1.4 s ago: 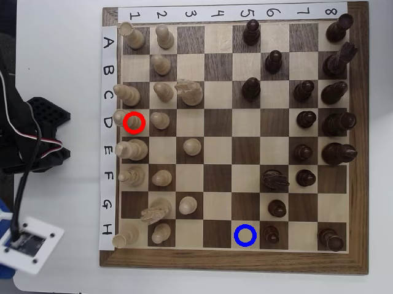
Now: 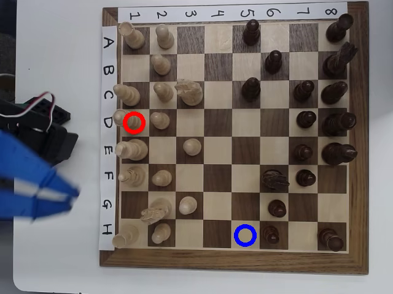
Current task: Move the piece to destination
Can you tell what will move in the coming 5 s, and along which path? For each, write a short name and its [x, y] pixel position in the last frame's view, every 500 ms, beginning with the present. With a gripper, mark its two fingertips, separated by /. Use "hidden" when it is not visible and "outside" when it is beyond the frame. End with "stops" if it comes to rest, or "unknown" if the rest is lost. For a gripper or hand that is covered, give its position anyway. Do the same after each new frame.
gripper: [81, 206]/[81, 206] [99, 128]/[99, 128] [94, 116]/[94, 116] [100, 111]/[100, 112] [103, 106]/[104, 120] [112, 106]/[114, 127] [117, 106]/[119, 127] [121, 103]/[123, 124] [123, 103]/[125, 124] [125, 104]/[127, 124] [126, 104]/[127, 117]

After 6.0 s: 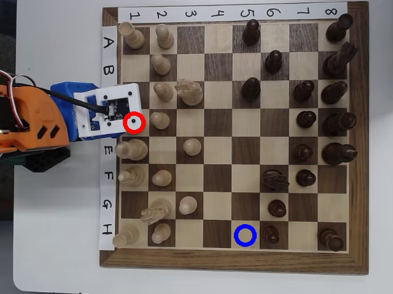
white chess queen: hidden [127, 119] [126, 117] [126, 114] [139, 115] [167, 127] [220, 178] [259, 236] [247, 249] [252, 250] [251, 247]
gripper: [128, 109]/[129, 119] [123, 108]/[124, 118] [119, 105]/[120, 116] [119, 101]/[120, 113] [128, 96]/[129, 109] [157, 108]/[156, 122] [220, 160]/[216, 174] [266, 220]/[261, 233] [262, 244]/[257, 254] [268, 248]/[262, 259] [266, 244]/[260, 254]

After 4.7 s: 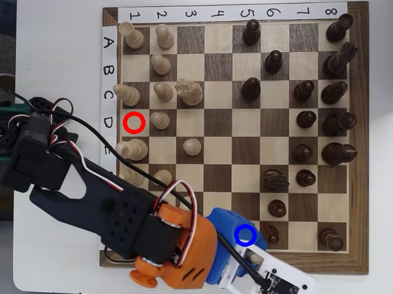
white chess queen: [254, 250] [249, 246] [248, 245] stops
gripper: [267, 247]/[262, 257] [263, 241]/[257, 251] [263, 241]/[257, 250] [259, 241]/[254, 250] [262, 242]/[256, 251] [259, 240]/[254, 249] [259, 241]/[253, 250] [261, 237]/[246, 258] [263, 223]/[248, 248] [244, 232]/[237, 256] [76, 246]/[74, 248]

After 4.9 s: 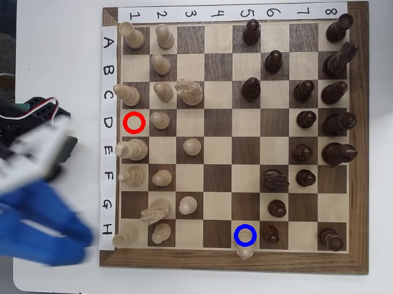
gripper: [113, 240]/[111, 245] outside outside [22, 252]/[19, 259] [39, 239]/[37, 244] [42, 235]/[42, 235] [40, 234]/[40, 234] [36, 234]/[36, 234] stops

